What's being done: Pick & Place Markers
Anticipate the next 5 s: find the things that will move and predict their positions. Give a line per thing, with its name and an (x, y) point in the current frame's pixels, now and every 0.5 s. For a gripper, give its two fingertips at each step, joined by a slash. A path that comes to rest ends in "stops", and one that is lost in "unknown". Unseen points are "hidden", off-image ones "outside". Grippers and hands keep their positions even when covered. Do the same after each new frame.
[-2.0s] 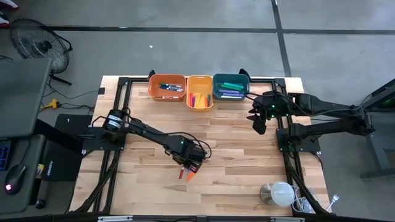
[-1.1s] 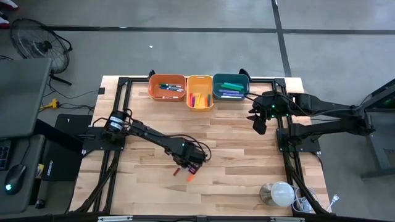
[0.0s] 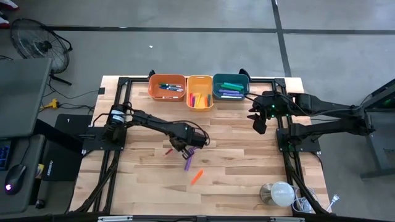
red-capped white marker: (174, 147) (172, 123) (171, 98) (169, 88) (168, 90) (167, 94) stops
robot's left gripper: (177, 144)/(177, 145) (175, 120)/(175, 121) (172, 92)/(173, 92) (170, 81)/(170, 81) (172, 81)/(172, 82) (168, 88)/(168, 90) (168, 88)/(167, 91) (163, 90)/(164, 94) (169, 108)/(172, 111) (176, 129)/(180, 132) (180, 145)/(187, 149)
robot's right gripper: (246, 117)/(248, 112) (246, 117)/(248, 112) (246, 115)/(248, 111) (246, 113)/(249, 109) (245, 109)/(248, 105) (245, 109)/(247, 105) (245, 109)/(247, 105) (245, 110)/(247, 106) (245, 111)/(247, 107) (246, 115)/(249, 110) (246, 115)/(248, 111)

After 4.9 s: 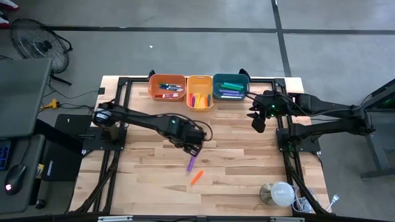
purple marker: (193, 160) (193, 160) (191, 160) (193, 161) (194, 162) hidden hidden hidden hidden (233, 94) (237, 91)
robot's left gripper: (181, 141)/(187, 145) (188, 154)/(195, 158) (188, 155)/(194, 159) (188, 158)/(194, 162) (190, 161)/(195, 165) (189, 164)/(194, 169) (189, 164)/(190, 166) (193, 155)/(194, 157) (211, 131)/(212, 133) (223, 99)/(224, 102) (229, 96)/(230, 99)
robot's right gripper: (246, 115)/(248, 111) (247, 115)/(248, 111) (246, 116)/(248, 111) (247, 116)/(249, 112) (247, 116)/(249, 112) (247, 116)/(249, 112) (248, 117)/(250, 112) (248, 119)/(250, 114) (243, 119)/(244, 115) (235, 112)/(236, 107) (232, 100)/(233, 94)

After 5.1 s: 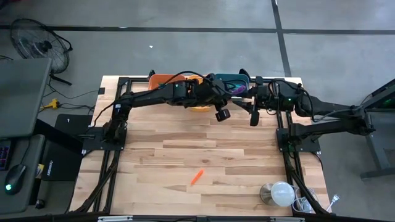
purple marker: (238, 91) (238, 91) (239, 93) (239, 94) (238, 95) (233, 92) (228, 88) stops
black handheld camera: hidden hidden hidden hidden hidden hidden (254, 215) (241, 208) (235, 208) (236, 210) (257, 217)
robot's left gripper: (229, 96)/(230, 99) (229, 95)/(230, 98) (229, 97)/(230, 99) (230, 98)/(230, 100) (219, 91)/(223, 101) (192, 83)/(196, 92) (190, 89)/(193, 96) (180, 102)/(183, 108) (178, 106)/(180, 112) (178, 111)/(179, 117) (181, 128)/(182, 134)
robot's right gripper: (232, 99)/(233, 93) (234, 103)/(235, 98) (233, 96)/(234, 91) (232, 97)/(232, 95) (233, 97)/(234, 95) (231, 92)/(231, 90) (228, 83)/(228, 81) (229, 84)/(229, 82) (231, 89)/(232, 87) stops

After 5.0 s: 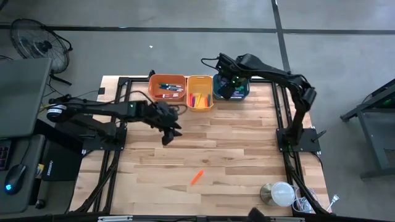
orange highlighter: (197, 177) (197, 177) (197, 177) (197, 177) hidden hidden hidden hidden hidden hidden (207, 180)
robot's left gripper: (181, 128)/(182, 134) (183, 141)/(186, 147) (192, 153)/(195, 159) (192, 160)/(196, 166) (192, 172)/(196, 178) (193, 171)/(197, 177) (192, 170)/(197, 176) (195, 173)/(200, 179) (195, 173)/(200, 178) (203, 177)/(209, 181) (202, 175)/(209, 178)
robot's right gripper: (229, 90)/(233, 85) (233, 95)/(237, 89) (240, 116)/(243, 108) (242, 137)/(242, 131) (243, 140)/(243, 135) (244, 144)/(243, 139) (245, 148)/(244, 143) stops

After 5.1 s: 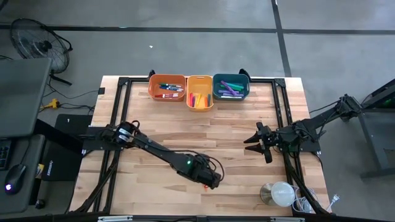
orange highlighter: (207, 180) hidden hidden hidden hidden (208, 182) (202, 182) (194, 181) hidden hidden hidden
robot's left gripper: (203, 176)/(209, 179) (205, 179)/(212, 181) (200, 181)/(207, 181) (202, 180)/(209, 178) (200, 180)/(207, 179) (201, 184)/(208, 183) (192, 185)/(199, 184) (183, 184)/(190, 185) (185, 180)/(191, 183) (189, 177)/(194, 182) (190, 175)/(194, 180)

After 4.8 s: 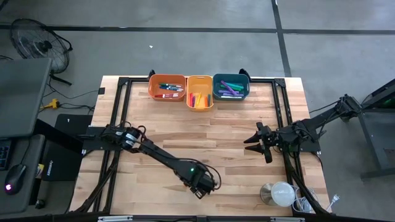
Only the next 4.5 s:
orange highlighter: hidden hidden hidden (191, 181) (193, 181) (203, 165) (209, 156) (204, 100) (201, 98) (199, 99)
robot's left gripper: (191, 175)/(196, 180) (189, 174)/(193, 180) (189, 176)/(189, 177) (190, 177)/(190, 178) (191, 176)/(192, 177) (201, 164)/(201, 165) (211, 144)/(212, 144) (209, 110)/(210, 110) (201, 90)/(202, 91) (199, 94)/(201, 95)

